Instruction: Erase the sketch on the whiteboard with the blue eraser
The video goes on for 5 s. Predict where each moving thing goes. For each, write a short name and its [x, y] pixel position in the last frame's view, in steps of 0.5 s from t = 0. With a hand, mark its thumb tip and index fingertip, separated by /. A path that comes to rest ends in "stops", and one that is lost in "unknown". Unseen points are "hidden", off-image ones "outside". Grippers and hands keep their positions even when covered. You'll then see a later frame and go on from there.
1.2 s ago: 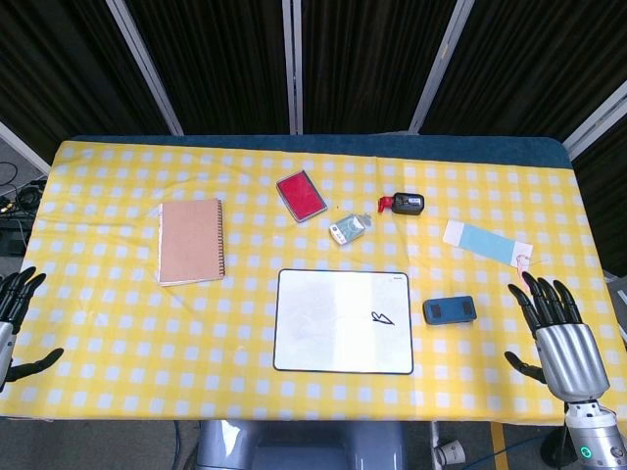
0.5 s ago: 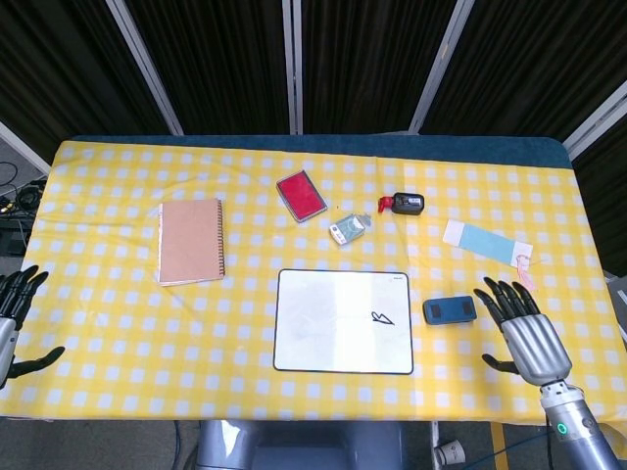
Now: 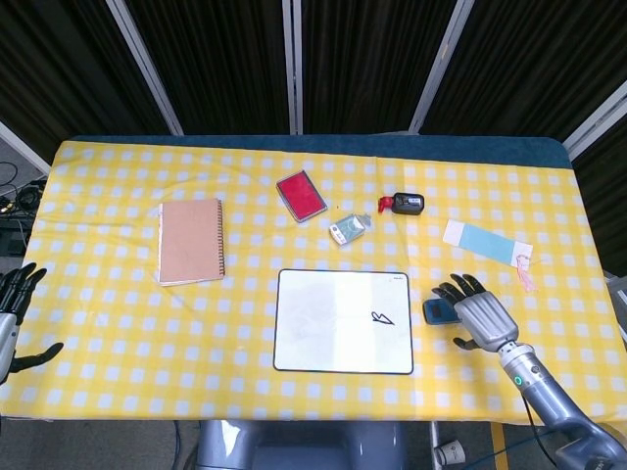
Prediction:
blue eraser: [450, 310] [450, 310] [446, 310] [423, 307] [377, 305] [382, 302] [380, 333] [380, 337] [384, 325] [390, 311] [379, 352]
right robot hand: [455, 340]/[433, 290] [457, 329]/[439, 291] [453, 324]/[439, 292] [429, 320]/[416, 290] [383, 316]/[368, 287] [388, 313]/[373, 284] [387, 344]/[368, 317] [387, 347]/[368, 320] [391, 336]/[373, 309] [396, 323]/[378, 296] [386, 363]/[364, 337]

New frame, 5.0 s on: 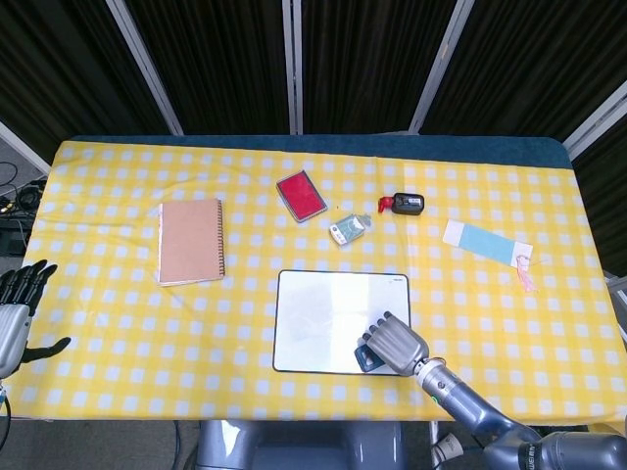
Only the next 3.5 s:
blue eraser: [379, 352] [392, 316] [399, 309] [398, 335] [414, 319] [437, 293] [452, 288] [452, 288]
right robot hand: [386, 363]/[364, 337] [399, 328]/[379, 301] [405, 321]/[386, 294] [404, 346]/[383, 319] [421, 332]/[401, 301] [442, 311]/[425, 270] [456, 313]/[440, 258] [460, 320]/[445, 258]

